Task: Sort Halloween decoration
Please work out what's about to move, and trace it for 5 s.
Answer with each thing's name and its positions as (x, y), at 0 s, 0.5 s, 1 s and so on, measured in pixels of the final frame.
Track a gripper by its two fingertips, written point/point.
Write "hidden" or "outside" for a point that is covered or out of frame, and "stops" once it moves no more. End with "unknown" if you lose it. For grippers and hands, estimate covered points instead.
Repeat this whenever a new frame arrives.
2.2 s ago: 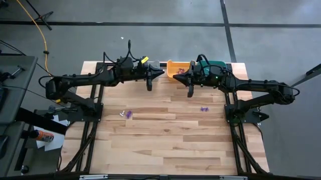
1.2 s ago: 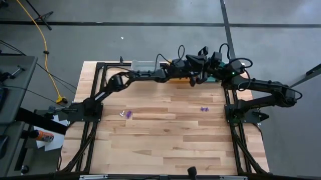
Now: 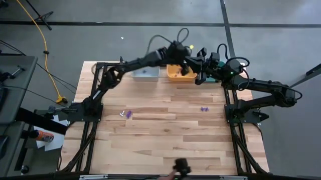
robot's left gripper: (189, 58)/(191, 63) (171, 74)/(171, 74) (157, 90)/(157, 90) (145, 82)/(145, 83) (145, 83)/(145, 83) (142, 90)/(142, 91) (124, 108)/(128, 111) (122, 111)/(126, 114) (123, 110)/(127, 112) (121, 111)/(125, 114) (121, 112)/(124, 114)
robot's right gripper: (185, 58)/(185, 58) (185, 57)/(185, 57) (179, 65)/(179, 65) (175, 83)/(175, 83) stops

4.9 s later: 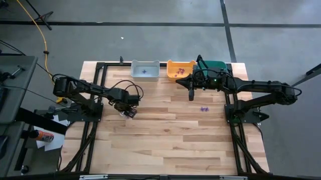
small white bone: (123, 112) hidden hidden hidden (152, 71) (152, 76) (153, 76) (156, 76) (167, 77) hidden hidden
robot's left gripper: (121, 112)/(124, 114) (123, 113)/(123, 113) (123, 110)/(123, 110) (132, 101)/(132, 102) (152, 67)/(152, 68) (153, 76)/(153, 76) (153, 76)/(153, 76) (156, 79)/(156, 79) (165, 76)/(165, 76) (191, 76)/(192, 76) (205, 74)/(205, 74)
robot's right gripper: (176, 81)/(176, 81) (176, 81)/(176, 81) (176, 82)/(176, 82) (176, 81)/(176, 81) (176, 79)/(176, 79) (176, 76)/(176, 76) (176, 76)/(176, 76) (176, 76)/(176, 76) (177, 72)/(177, 72) (182, 66)/(182, 66) (181, 66)/(181, 66)

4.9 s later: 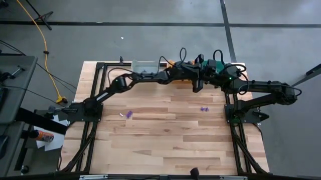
robot's left gripper: (204, 74)/(204, 74) (203, 70)/(204, 71) (193, 64)/(195, 67) (167, 70)/(167, 70) (150, 96)/(150, 96) (141, 88)/(141, 88) (141, 88)/(141, 88) (121, 106)/(120, 112) (122, 111)/(121, 117) stops
robot's right gripper: (181, 66)/(181, 66) (181, 67)/(181, 67) (182, 65)/(182, 65) (184, 60)/(184, 60) (182, 62)/(182, 62) (176, 82)/(176, 82) (176, 85)/(176, 85) (176, 84)/(176, 84) (176, 84)/(176, 84) (177, 86)/(177, 86) (178, 86)/(178, 86)

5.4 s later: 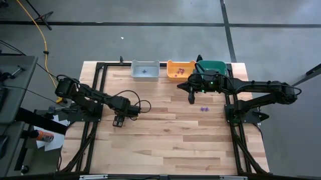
small white bone: hidden hidden hidden hidden hidden hidden (158, 74) (161, 75) (164, 76) (176, 83) hidden
robot's left gripper: (122, 112)/(121, 117) (121, 112)/(119, 118) (121, 116)/(121, 116) (121, 117)/(120, 117) (123, 118)/(123, 118) (140, 100)/(140, 100) (158, 74)/(158, 74) (162, 75)/(162, 75) (163, 74)/(163, 74) (180, 86)/(180, 86) (202, 81)/(202, 81)
robot's right gripper: (178, 86)/(178, 86) (178, 87)/(178, 87) (178, 88)/(178, 88) (178, 88)/(178, 88) (178, 88)/(178, 88) (179, 88)/(179, 88) (176, 79)/(176, 79) (176, 78)/(176, 78) (176, 78)/(176, 78) (178, 69)/(178, 69) (179, 63)/(179, 63)

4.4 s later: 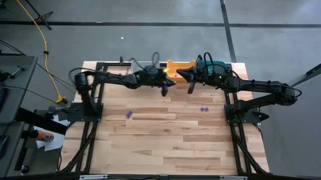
small white bone: (176, 83) hidden hidden hidden (202, 76) hidden hidden hidden (202, 76) stops
robot's left gripper: (175, 84)/(175, 84) (199, 83)/(199, 84) (204, 73)/(204, 74) (201, 70)/(203, 73) (186, 58)/(188, 61) (172, 73)/(172, 76) (148, 82)/(148, 86) (148, 83)/(148, 86) stops
robot's right gripper: (177, 71)/(177, 71) (179, 63)/(179, 63) (179, 63)/(179, 63) (179, 63)/(179, 63) (182, 58)/(182, 58) (181, 61)/(181, 61) (178, 69)/(178, 69) (180, 80)/(180, 79) (198, 105)/(202, 102) (200, 111)/(203, 108) (202, 111)/(203, 110)

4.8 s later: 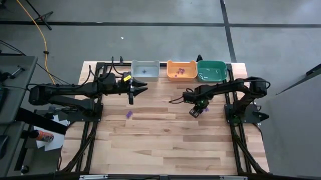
purple toy spider: (202, 109) hidden hidden hidden hidden (148, 67) (149, 69) (151, 72) stops
robot's left gripper: (147, 85)/(148, 88) (147, 84)/(148, 88) (147, 83)/(148, 86) (147, 82)/(148, 85) (147, 82)/(148, 85) (146, 77)/(146, 80) (146, 76)/(146, 79) (146, 76)/(146, 79) (146, 76)/(146, 79) (146, 77)/(146, 80) (147, 79)/(147, 82)
robot's right gripper: (200, 111)/(202, 108) (202, 111)/(202, 111) (167, 92)/(167, 92) (158, 86)/(158, 86) (155, 77)/(155, 77) (149, 69)/(149, 69) (149, 69)/(150, 69) (153, 70)/(156, 66) (172, 79)/(174, 75) (179, 85)/(179, 80) (179, 84)/(179, 80)

